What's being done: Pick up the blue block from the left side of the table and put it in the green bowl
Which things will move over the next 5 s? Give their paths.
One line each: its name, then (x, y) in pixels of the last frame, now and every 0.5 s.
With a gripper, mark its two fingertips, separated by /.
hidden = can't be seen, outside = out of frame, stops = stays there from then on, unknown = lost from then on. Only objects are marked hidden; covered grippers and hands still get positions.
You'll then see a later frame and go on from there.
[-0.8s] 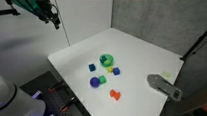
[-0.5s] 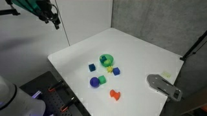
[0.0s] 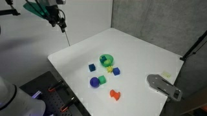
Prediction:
dark blue block: (92, 68) (92, 68) (92, 68) (92, 68) (92, 68) (92, 68) (92, 68) (94, 66) (99, 57) (104, 49) (106, 51)
gripper: (63, 33)/(54, 27) (77, 41)/(70, 36) (85, 48)/(81, 44) (89, 56)/(85, 52) (92, 63)/(88, 59) (93, 68)/(90, 63) (93, 70)/(91, 66) (94, 68)/(93, 65) (99, 56)/(97, 53) (104, 51)/(103, 48) (110, 54)/(109, 52)

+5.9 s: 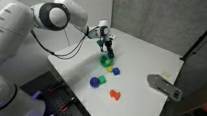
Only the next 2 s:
gripper: (112, 57)/(110, 55) (110, 53)/(108, 51) (107, 46)/(104, 44) (100, 44)/(96, 41) (91, 43)/(86, 39)

